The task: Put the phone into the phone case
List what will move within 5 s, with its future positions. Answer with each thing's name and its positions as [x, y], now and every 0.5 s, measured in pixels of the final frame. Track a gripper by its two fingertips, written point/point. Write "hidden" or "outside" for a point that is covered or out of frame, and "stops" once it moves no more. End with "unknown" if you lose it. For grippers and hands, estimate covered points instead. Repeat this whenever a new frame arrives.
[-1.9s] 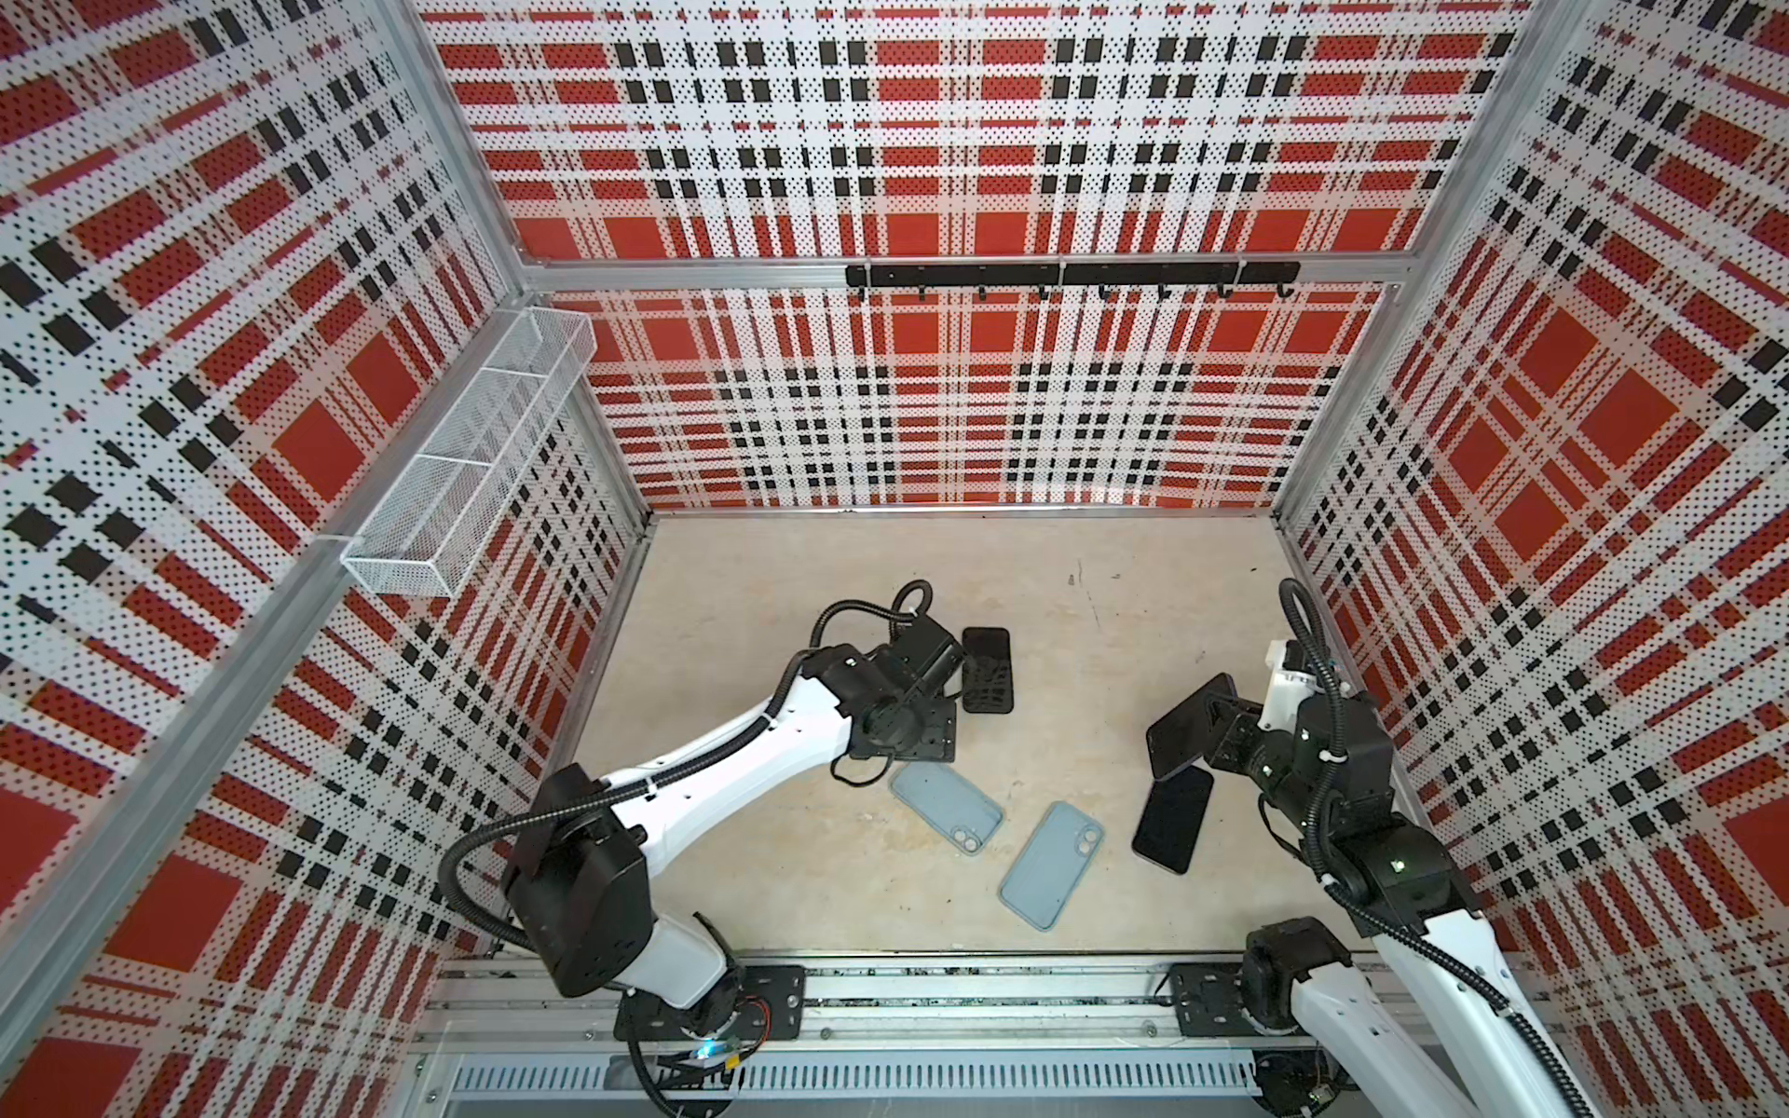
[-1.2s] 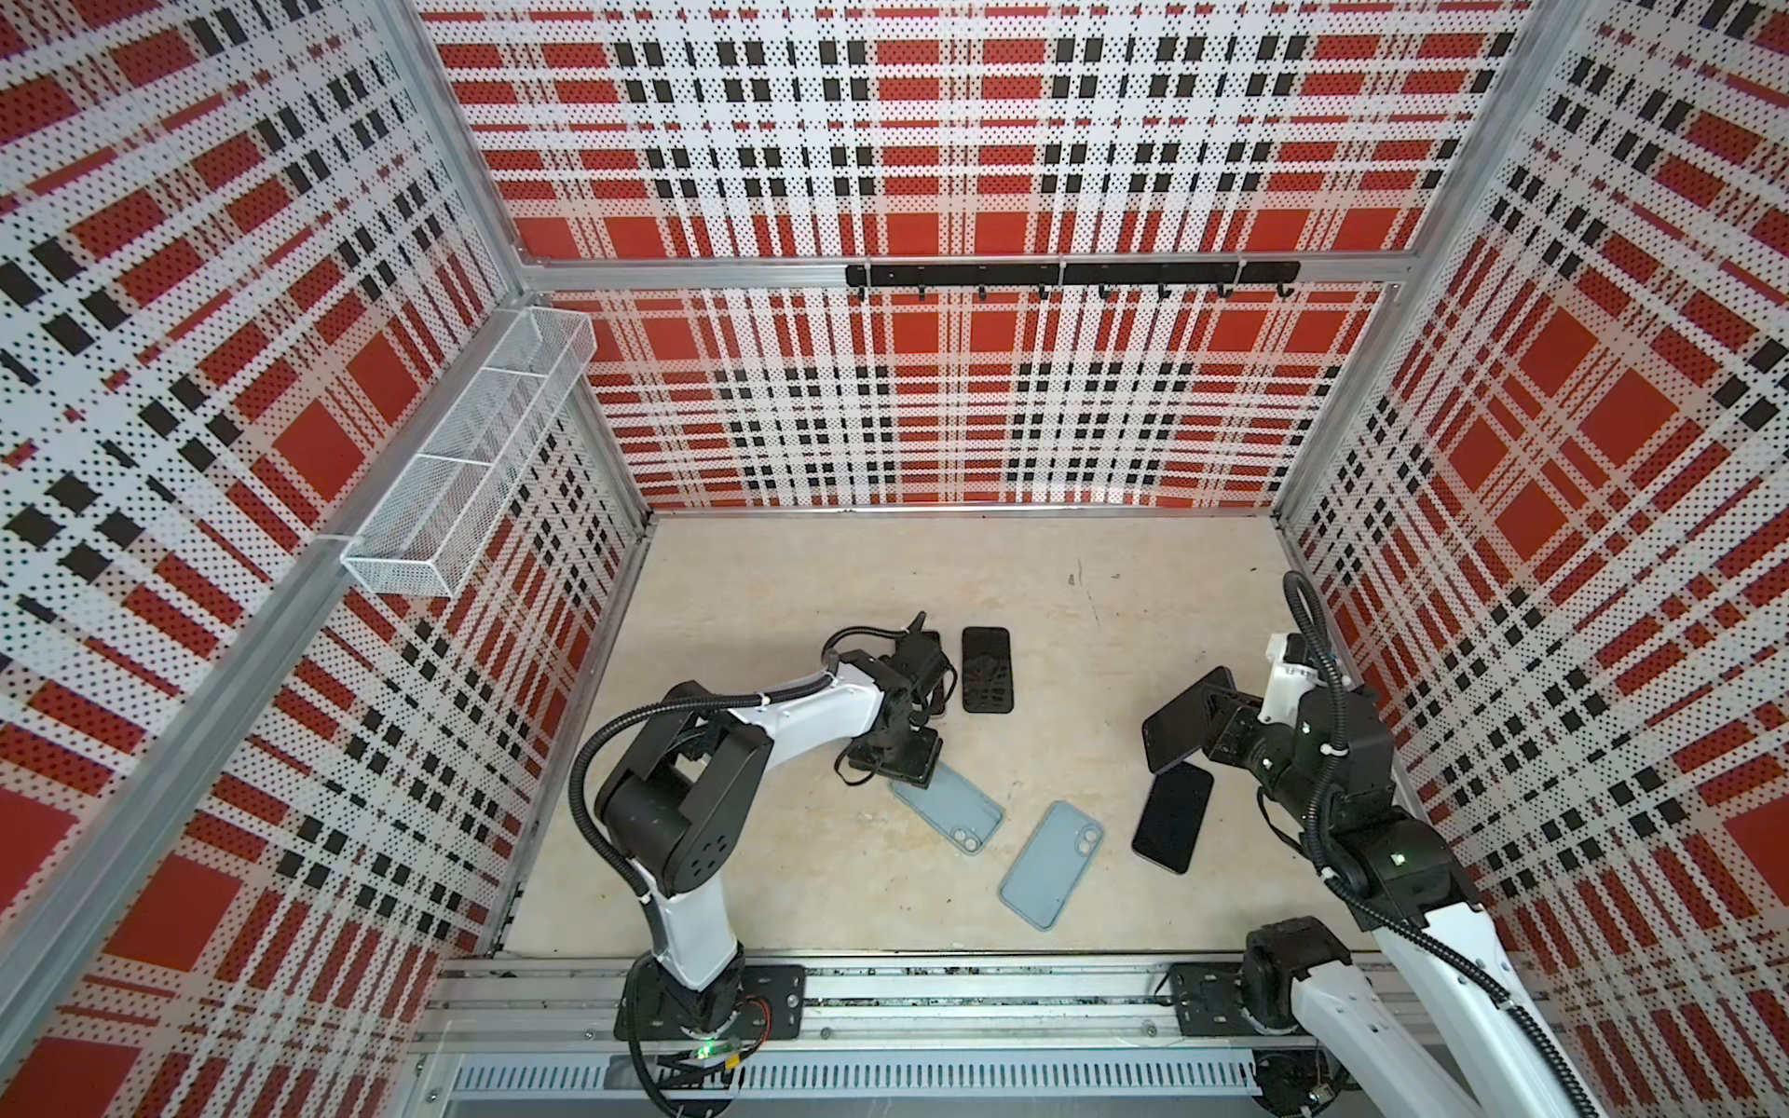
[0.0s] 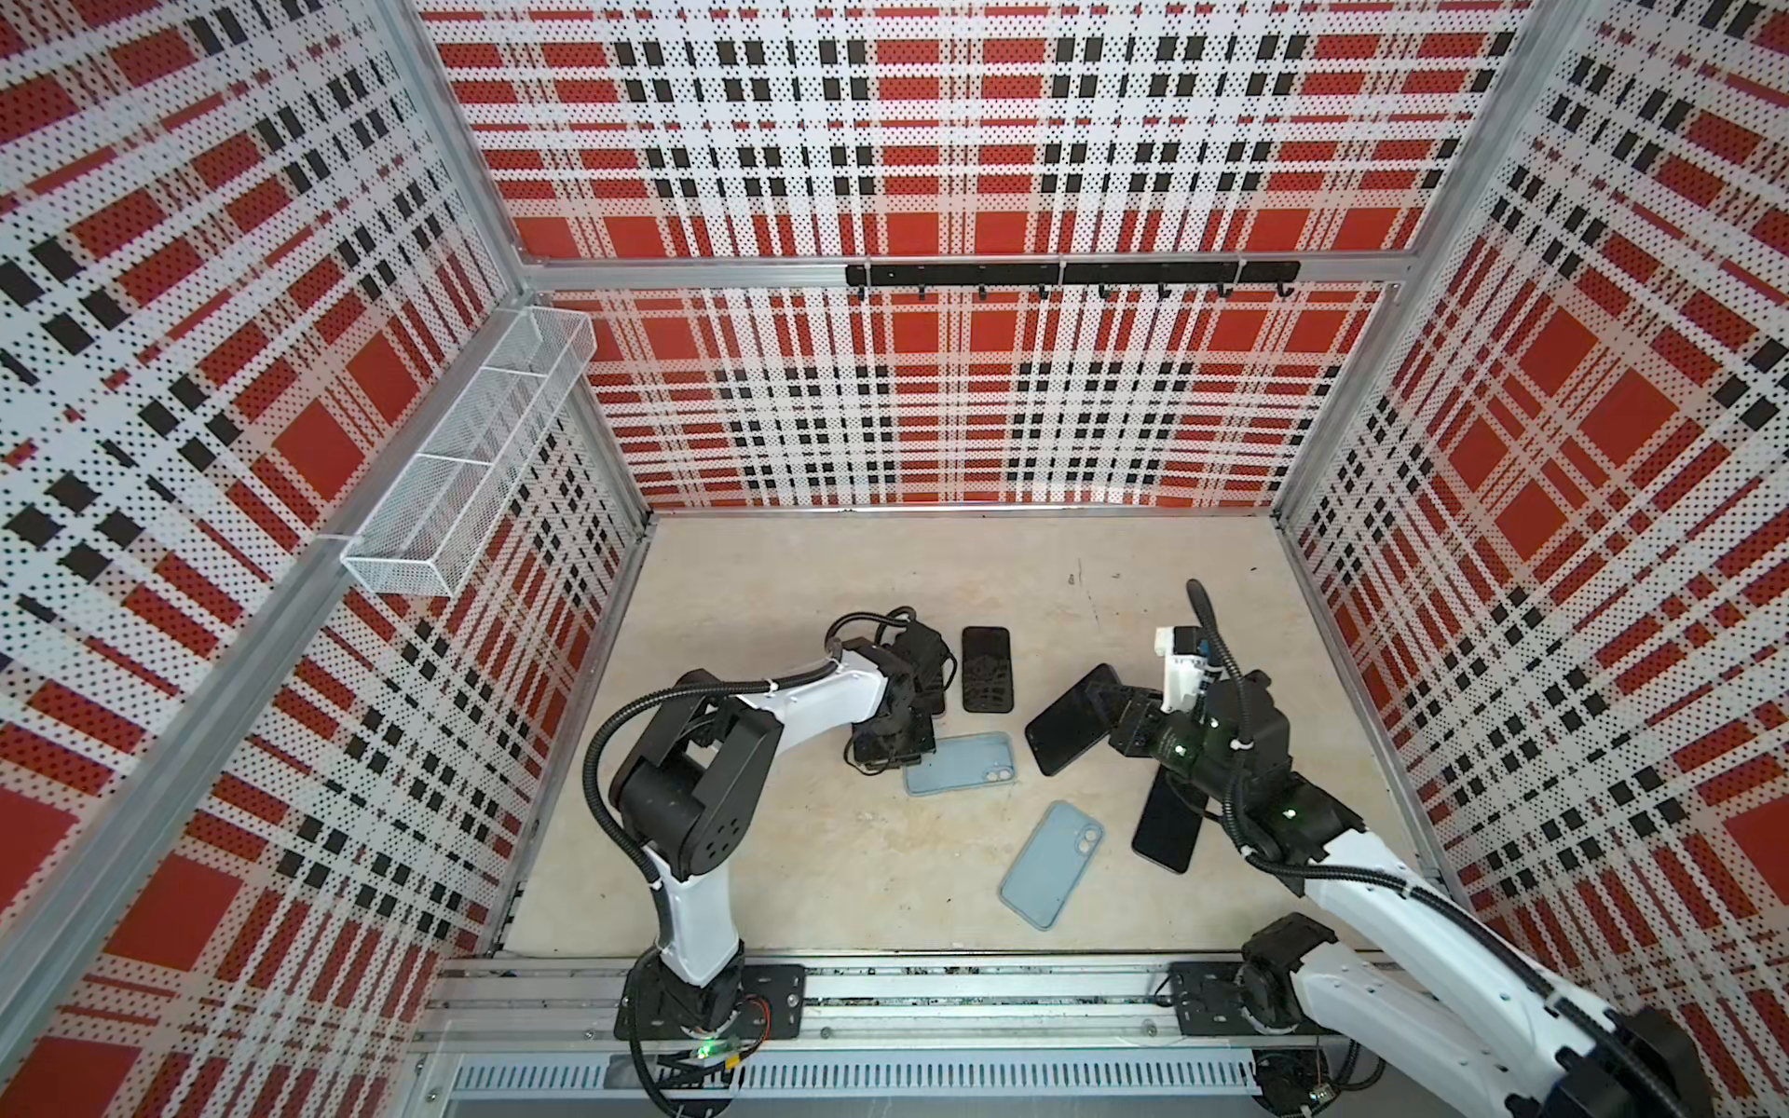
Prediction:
black phone: [1076, 718] [1012, 738] [987, 740] [972, 742] [970, 745] stops
robot's left gripper: [900, 764]/[910, 763] [869, 757]/[918, 739] [877, 782]/[923, 750] [893, 773]/[938, 736] [894, 762]/[938, 726] stops
robot's right gripper: [1091, 687]/[1094, 688] [1025, 707]/[1029, 708] [994, 715]/[999, 716] [986, 710]/[990, 711] [974, 725]/[980, 727] [972, 746]/[994, 748] [960, 741]/[1000, 739] [962, 749]/[1015, 744] [965, 753]/[1019, 742] [973, 749]/[1026, 740] [956, 753]/[1002, 745]

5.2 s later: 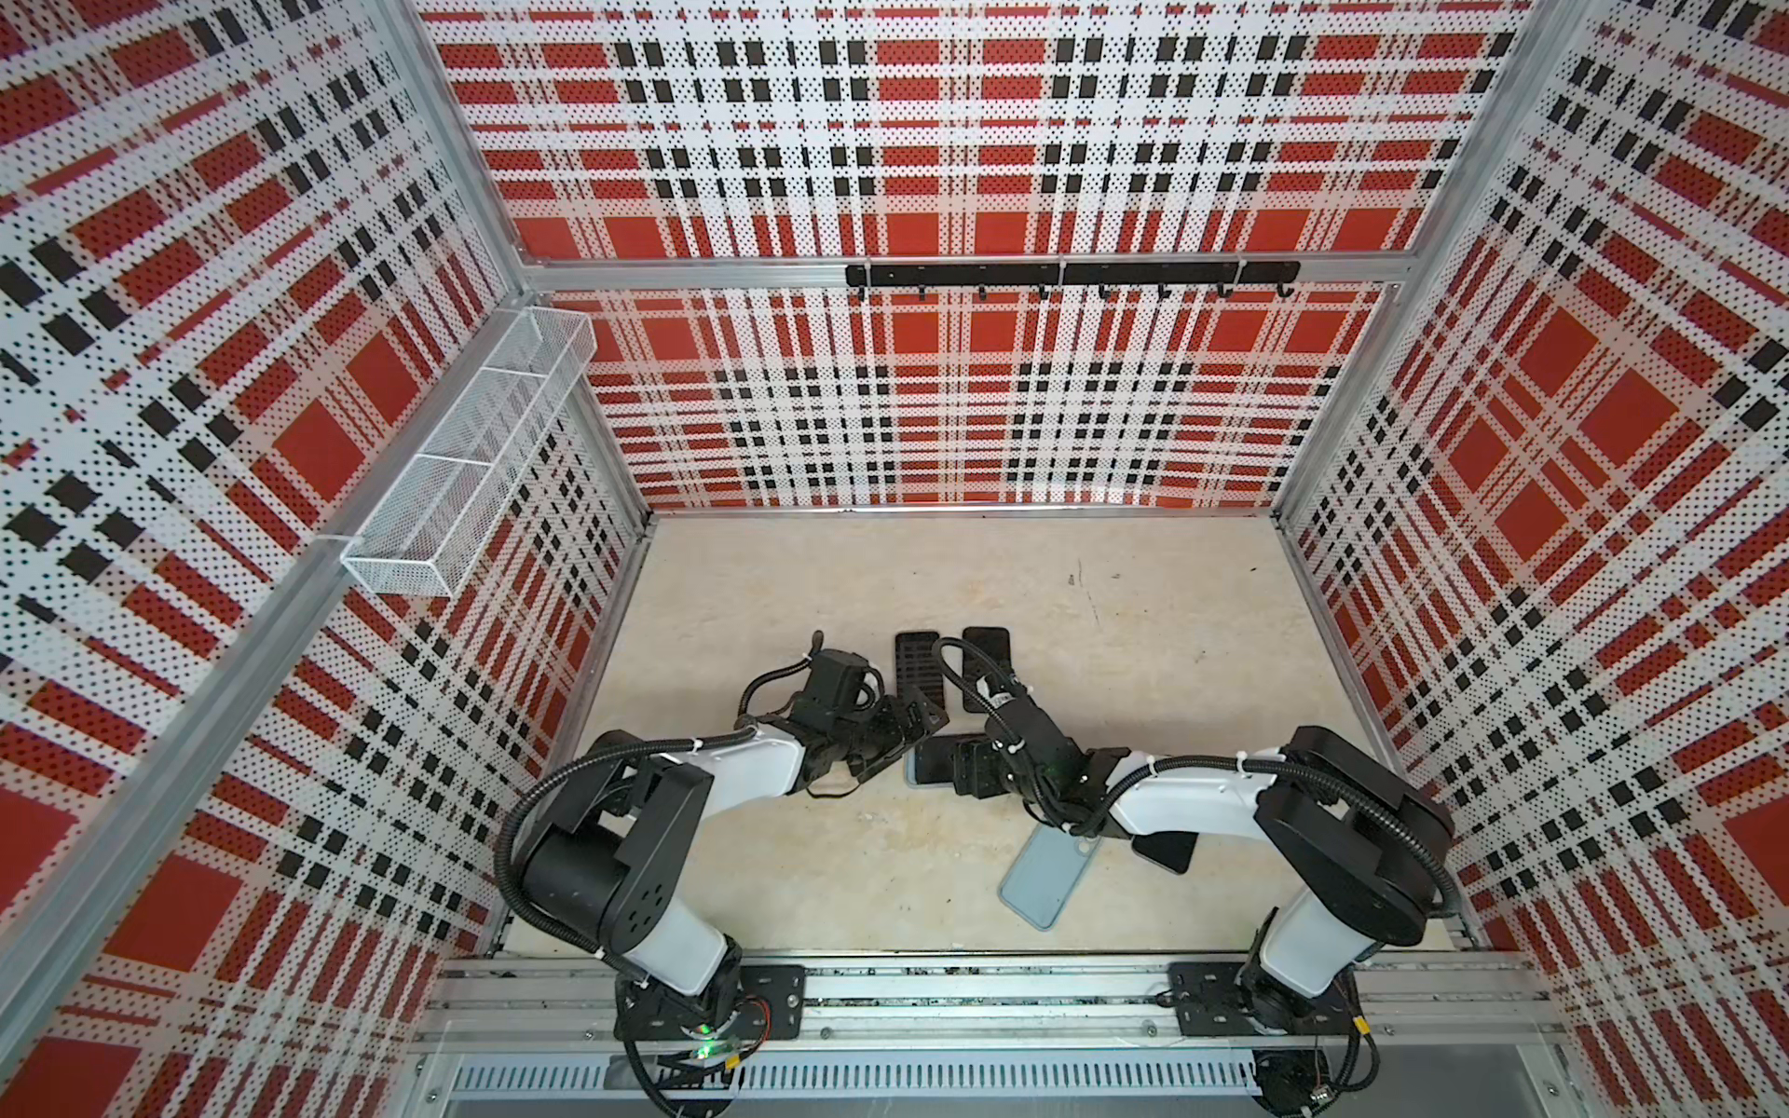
black phone: [964, 757] [964, 757] [958, 757] [955, 755] [953, 755] [952, 755] [948, 755] [942, 763] [936, 743] stops
robot's right gripper: [947, 754]/[992, 745] [976, 749]/[1037, 745] [942, 756]/[1003, 751] [943, 761]/[1005, 755] [969, 750]/[1024, 749] [961, 767]/[999, 765] [954, 757]/[998, 759] [960, 770]/[993, 771] [959, 741]/[978, 740] stops

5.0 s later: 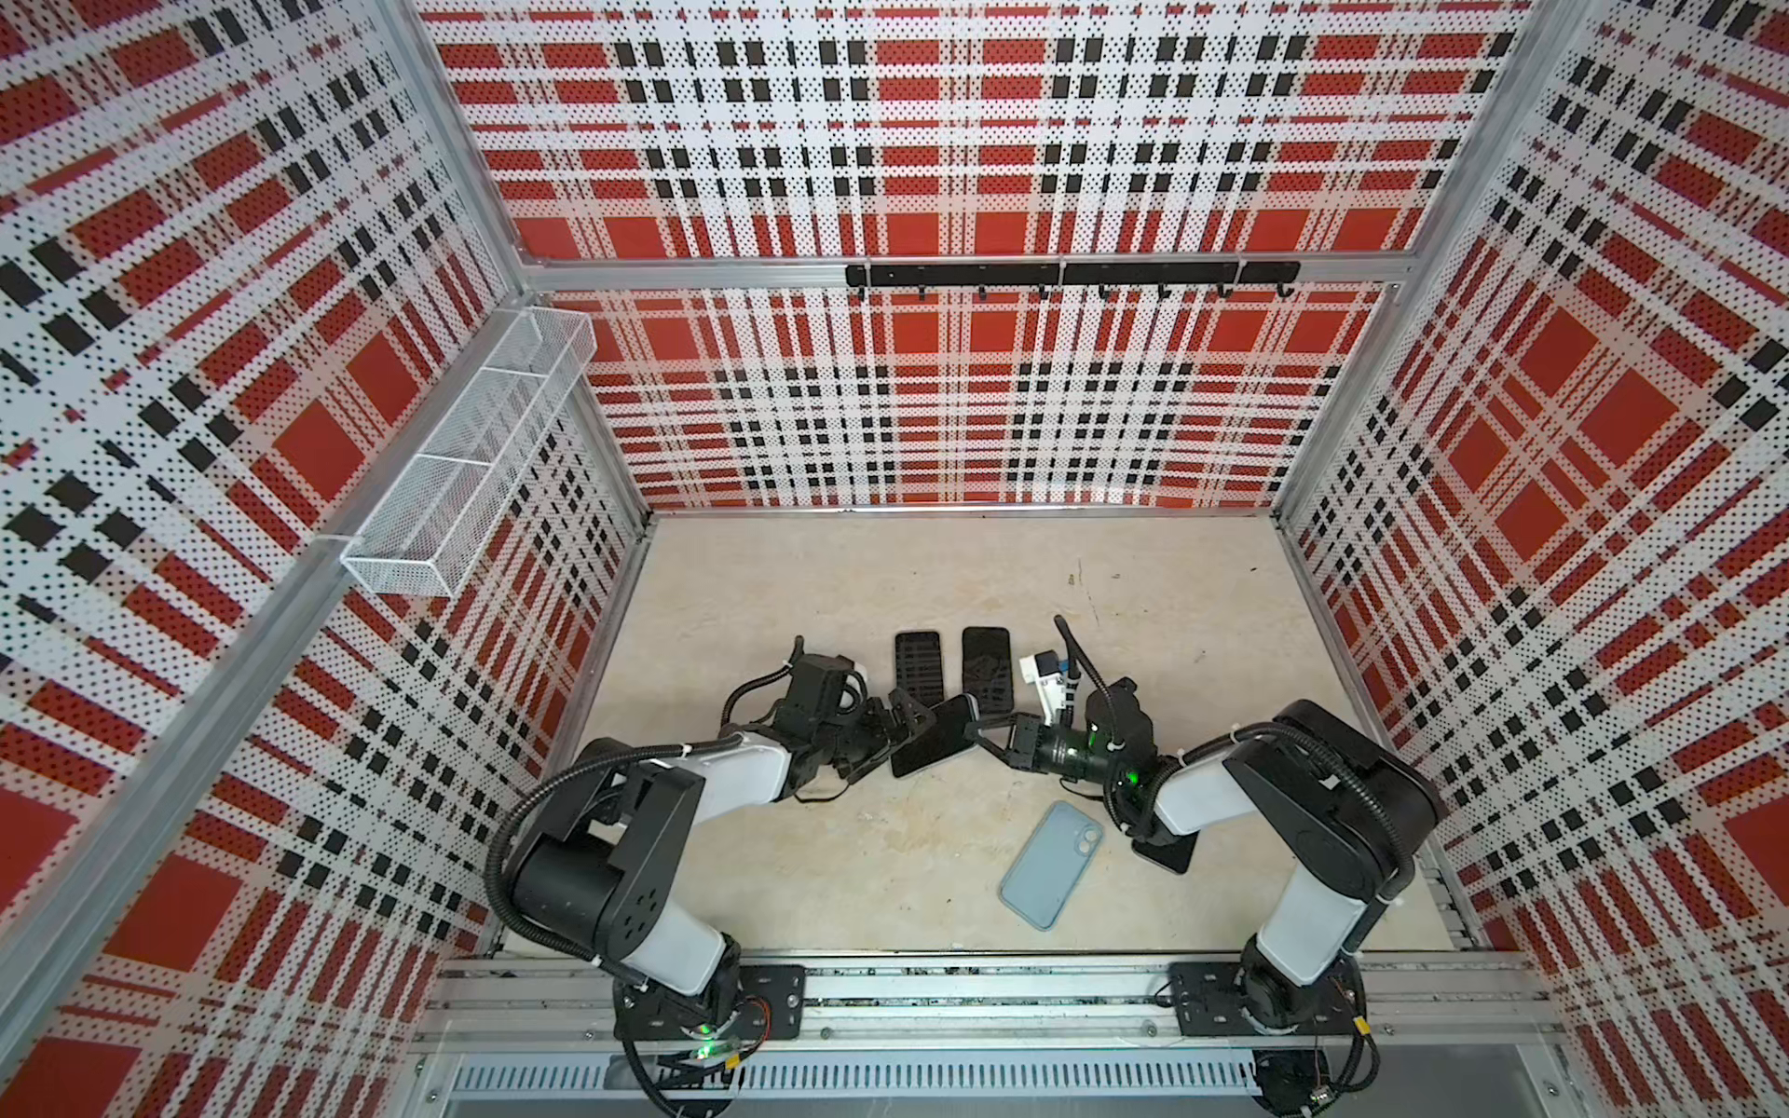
black phone: [936, 735] [939, 731] [954, 719] [979, 689] [980, 683] [978, 676] [990, 676] [1006, 690] [1009, 693] [1001, 609] [1010, 614]
light blue phone case: [936, 735] [939, 731] [954, 719] [979, 689] [980, 683] [978, 676] [990, 676] [1006, 690] [1009, 693] [1001, 609] [1010, 614]
robot's left gripper: [894, 753]/[935, 722] [892, 752]/[934, 720] [874, 733]/[913, 702] [894, 707]/[921, 685] [943, 689]/[951, 677] [949, 675]/[950, 674] [959, 677]/[960, 676] [978, 683]/[978, 682] [979, 683]/[979, 682] [970, 608]/[970, 607] [982, 616]/[983, 615]
robot's right gripper: [966, 731]/[969, 732] [969, 731]/[972, 731] [994, 704]/[997, 704] [1024, 681]/[1026, 681] [1027, 675]/[1028, 676] [1028, 669]/[1029, 670] [1034, 659]/[1038, 661] [1039, 646]/[1041, 646] [1046, 646]/[1049, 645] [1069, 649]/[1076, 653] [1051, 632]/[1051, 632]

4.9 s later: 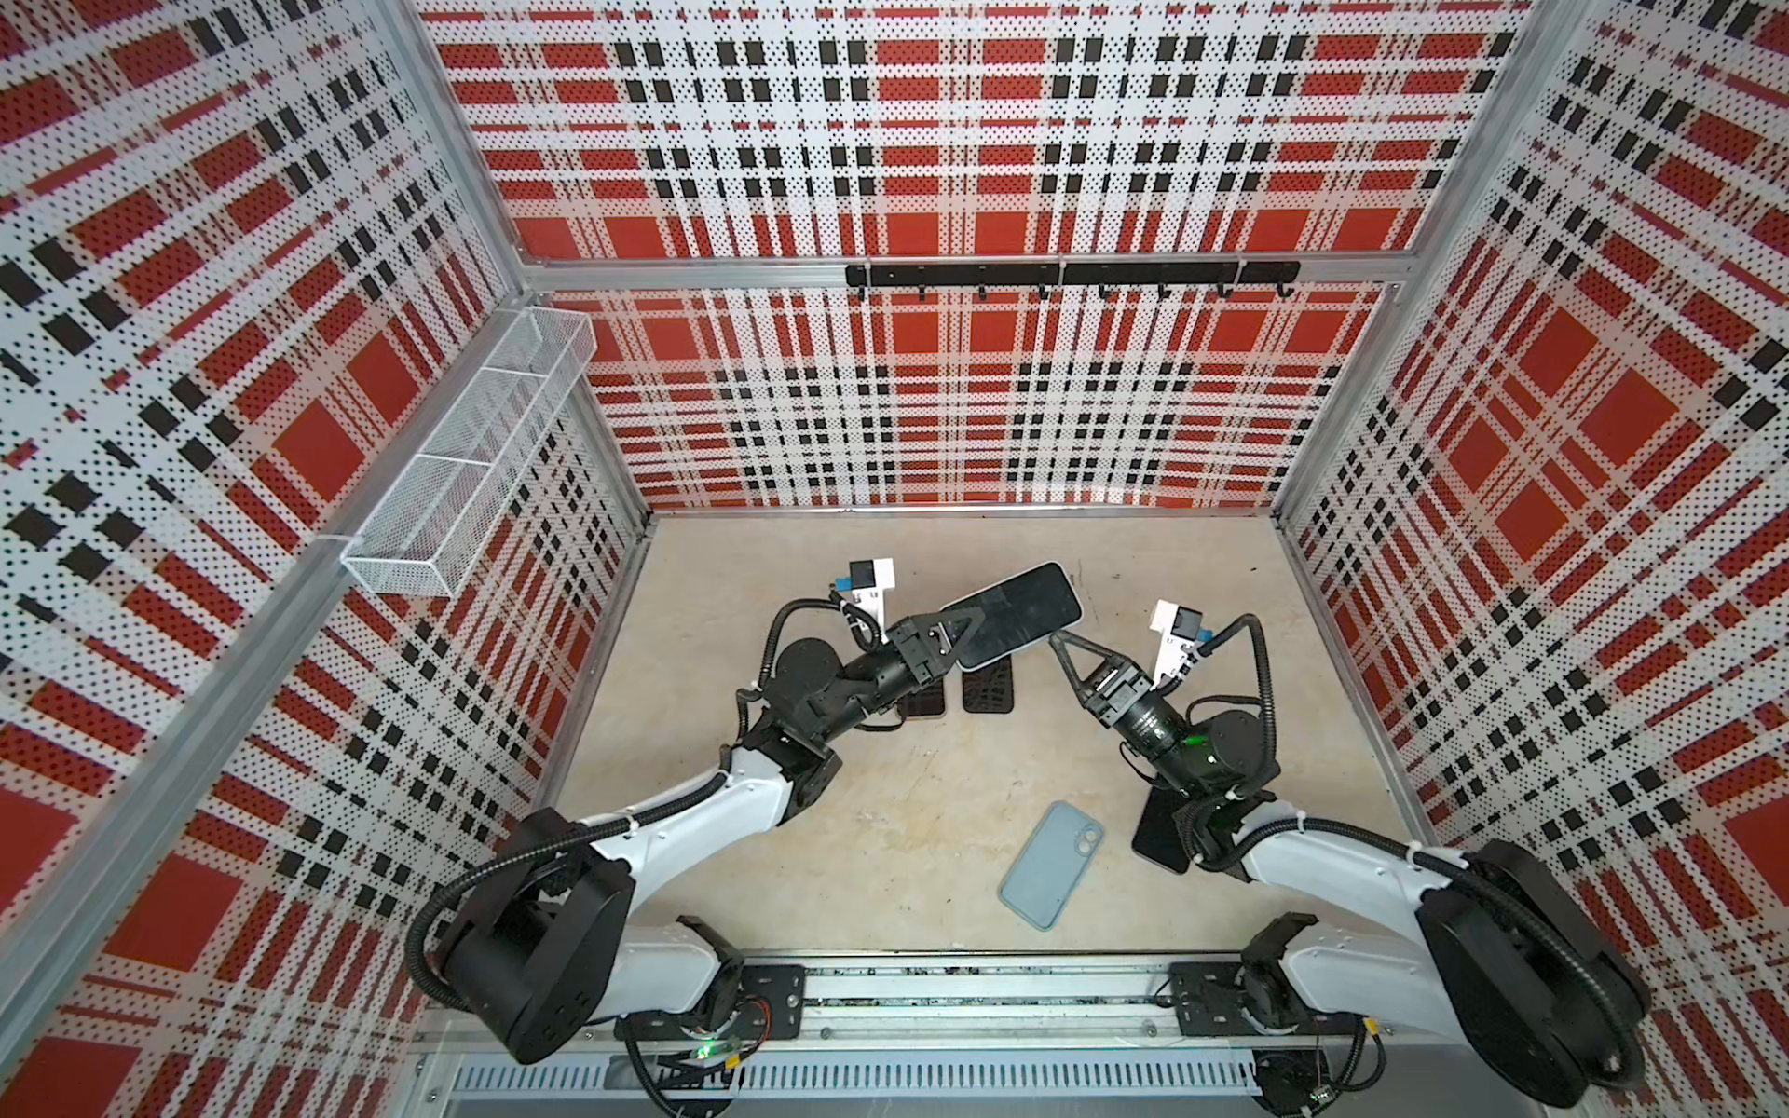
black phone: [1009, 615] [1012, 612] [993, 610] [984, 639] [974, 664] [958, 659] [925, 699] [914, 769] stops
light blue phone case: [1009, 615] [1012, 612] [993, 610] [984, 639] [974, 664] [958, 659] [925, 699] [914, 769] stops
robot's left gripper: [980, 614]/[981, 613] [983, 612]/[984, 612] [954, 628]/[976, 628] [955, 703]/[971, 713] [967, 718]/[969, 719] [939, 683]/[955, 683] [785, 659]/[849, 650] [768, 668]/[837, 660] [765, 669]/[835, 662] [763, 664]/[834, 657] [813, 675]/[877, 667]
robot's right gripper: [1055, 634]/[1056, 634] [1044, 609]/[1043, 610] [1024, 605]/[1025, 605] [998, 639]/[999, 637] [991, 642]/[990, 640] [974, 641]/[973, 641] [935, 684]/[937, 685] [919, 756]/[922, 757] [919, 755]/[922, 757] [929, 741]/[956, 747] [1039, 673]/[1079, 674]

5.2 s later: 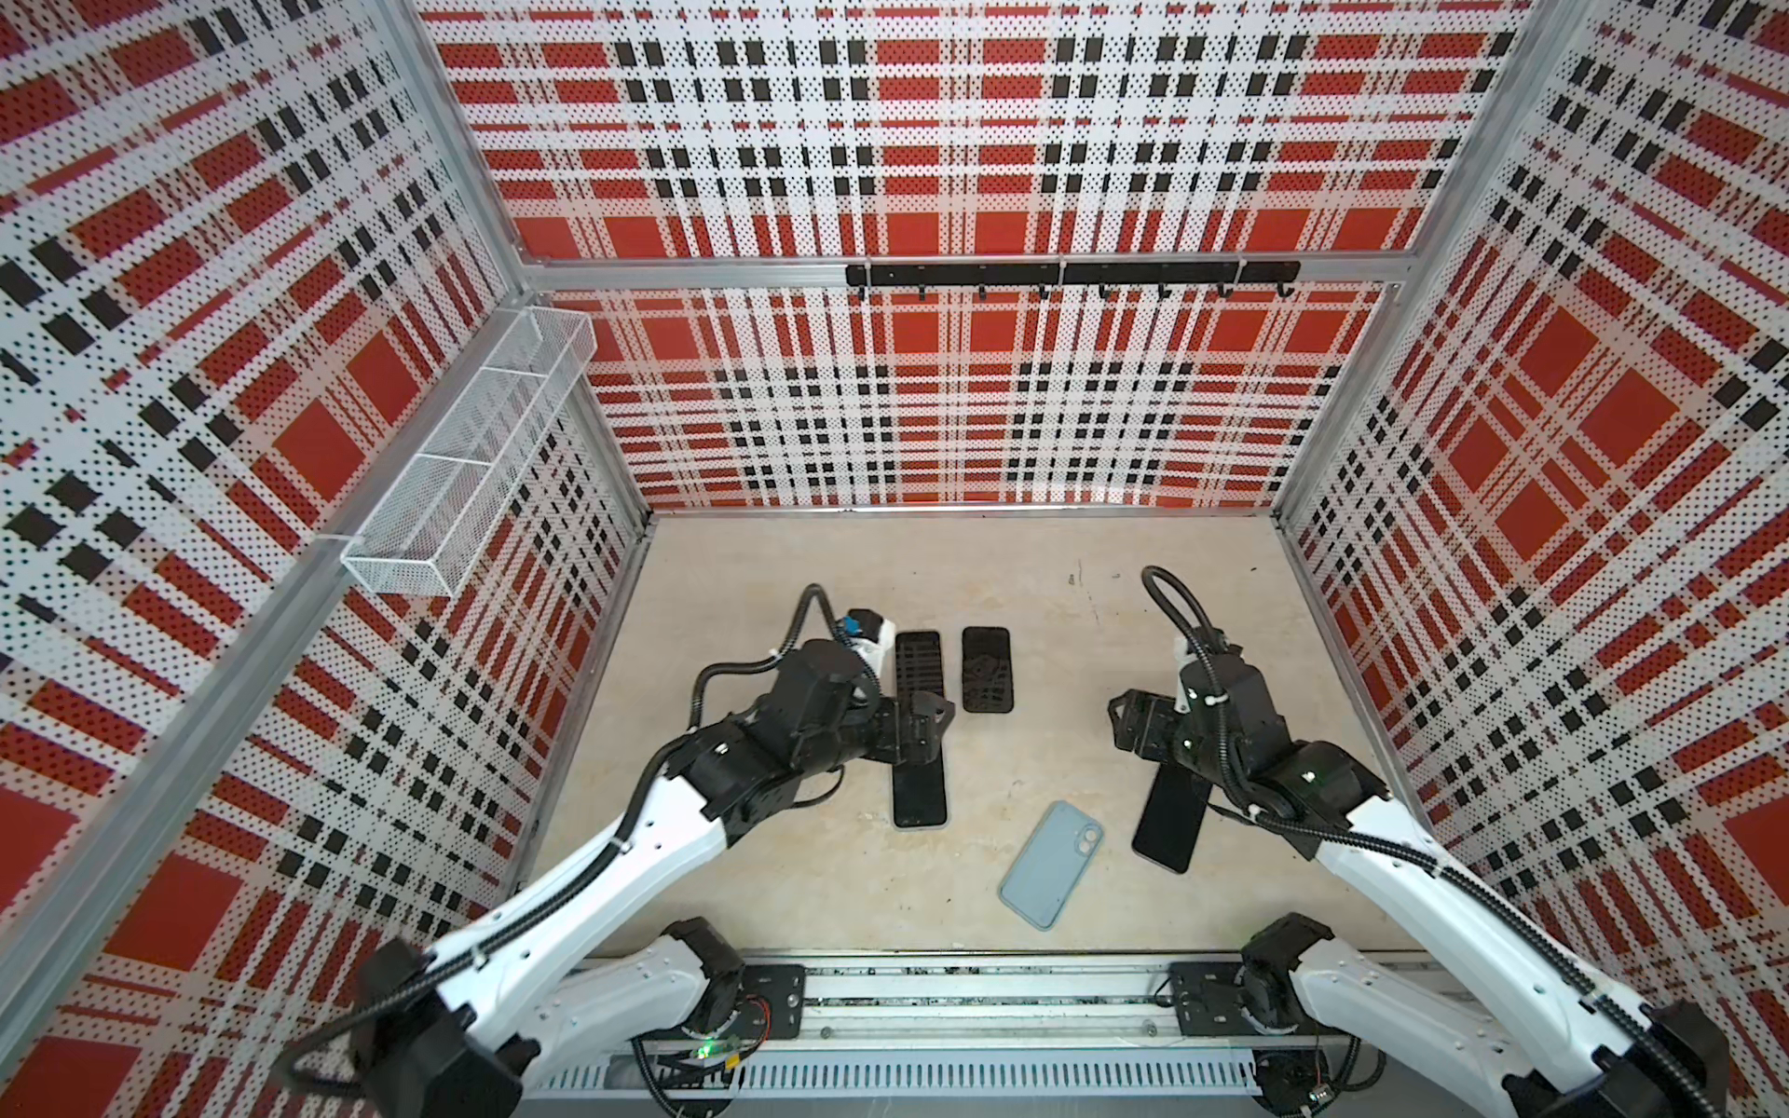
black phone: [1171, 816] [1171, 816] [1171, 816] [1171, 816] [1125, 773] [1080, 730] [1072, 726] [1073, 729] [1073, 727] [1057, 716] [1034, 633]
robot's left gripper: [885, 700]/[950, 710] [972, 756]/[1036, 786] [974, 748]/[1039, 776] [955, 741]/[1020, 765] [928, 723]/[992, 736] [906, 708]/[963, 704] [971, 717]/[1014, 712] [1029, 713]/[1063, 710] [1053, 711]/[1062, 710] [1040, 699]/[1043, 698] [1017, 615]/[1019, 614]
robot's right gripper: [1109, 705]/[1164, 716] [1141, 805]/[1211, 828] [1146, 817]/[1217, 845] [1137, 804]/[1192, 824] [1082, 768]/[1127, 770] [1055, 738]/[1093, 723] [1052, 744]/[1088, 725] [1052, 745]/[1088, 725] [1052, 743]/[1088, 723] [1065, 715]/[1102, 698] [1110, 681]/[1153, 673]

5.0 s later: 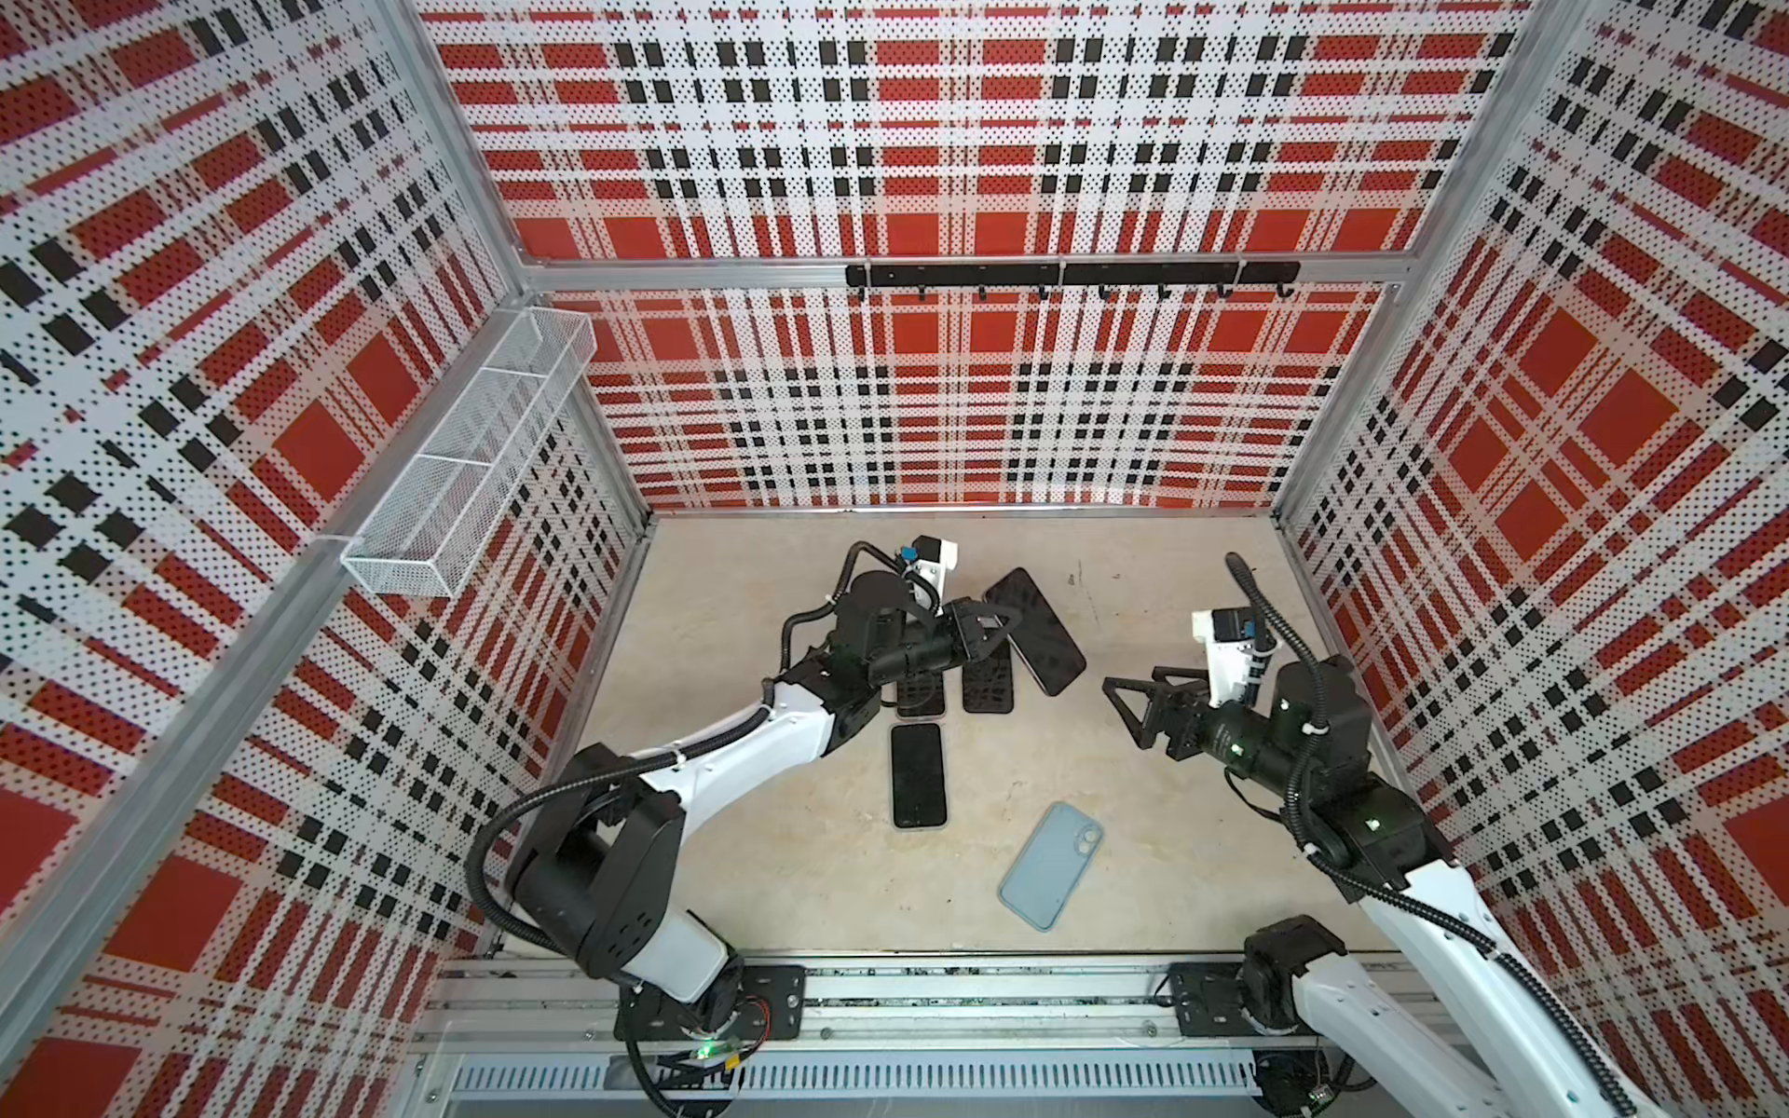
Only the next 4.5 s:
black phone: [1034, 632] [1032, 647] [1043, 643] [1056, 638] [1110, 637] [1211, 682] [1249, 764] [1255, 776] [1245, 774] [1180, 757]
light blue phone case: [1051, 864] [1051, 864] [1051, 864] [1051, 864] [1051, 864] [1051, 864] [1051, 864] [1051, 864] [1084, 848] [1029, 760]
robot's left gripper: [1017, 618]/[1020, 617] [1008, 628]/[1010, 628] [1021, 630]/[1022, 630] [1032, 624]/[1035, 623] [983, 622]/[1008, 617] [1018, 693]/[1053, 742] [1071, 770]/[1081, 822] [1083, 797]/[1088, 826] [1068, 788]/[1069, 789] [979, 736]/[979, 736]
robot's right gripper: [1106, 683]/[1151, 673] [1116, 663]/[1119, 676] [1069, 671]/[1064, 675] [1075, 651]/[1074, 651] [1138, 635]/[1138, 635] [1206, 704]/[1208, 706] [1255, 775]/[1258, 777] [1255, 779]/[1259, 781] [1256, 778]/[1259, 780] [1172, 759]/[1174, 760]

